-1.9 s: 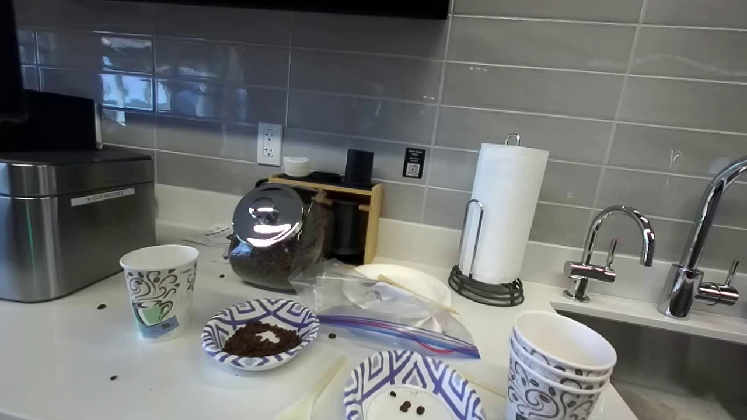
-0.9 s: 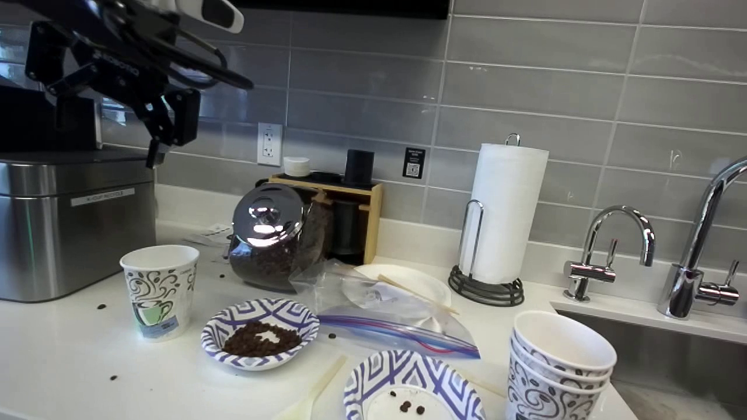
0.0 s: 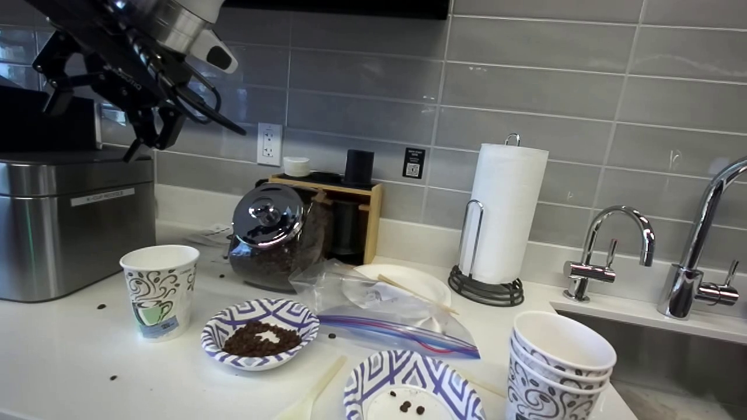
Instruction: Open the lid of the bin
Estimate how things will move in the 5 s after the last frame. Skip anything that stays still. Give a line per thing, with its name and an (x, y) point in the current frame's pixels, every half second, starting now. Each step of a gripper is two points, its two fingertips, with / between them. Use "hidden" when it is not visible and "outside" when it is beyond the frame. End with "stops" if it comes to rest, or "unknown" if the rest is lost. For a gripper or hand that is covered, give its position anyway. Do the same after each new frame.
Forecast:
gripper: (127, 161)/(56, 118) (127, 161)/(56, 118) (130, 161)/(73, 115) (129, 165)/(85, 120) (123, 170)/(89, 125) (124, 170)/(98, 126) (120, 168)/(99, 123) (122, 167)/(101, 122) (118, 166)/(98, 120) (116, 163)/(97, 117) (113, 158)/(94, 111)

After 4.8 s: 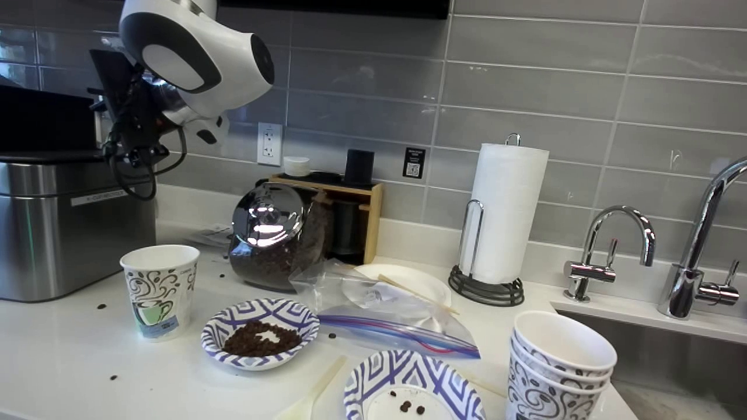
black bin lid: (56, 155) (56, 151) (53, 142) (49, 132) (45, 125) stops
gripper: (115, 161)/(96, 114) (109, 152)/(89, 104) (96, 139)/(74, 90) (82, 123)/(56, 72) (72, 106)/(41, 54) (59, 102)/(26, 49) (50, 99)/(14, 47) (46, 100)/(5, 49) (45, 102)/(3, 52) (59, 100)/(23, 49) (72, 104)/(39, 53)

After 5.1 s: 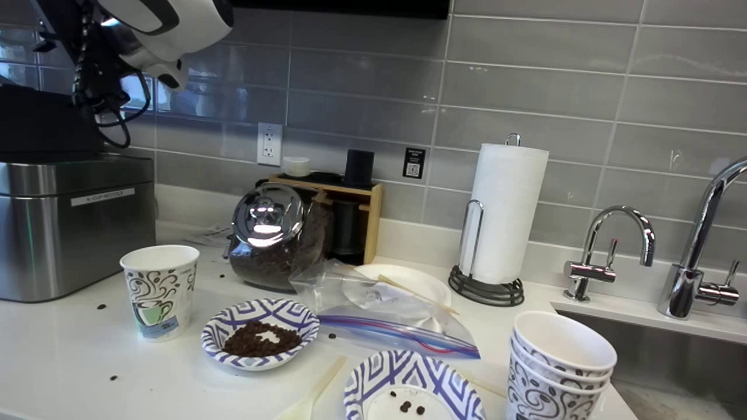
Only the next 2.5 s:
gripper: (72, 106)/(39, 55) (68, 113)/(29, 59) (66, 114)/(14, 59) (70, 104)/(10, 53) (77, 87)/(7, 46) (100, 66)/(20, 41)

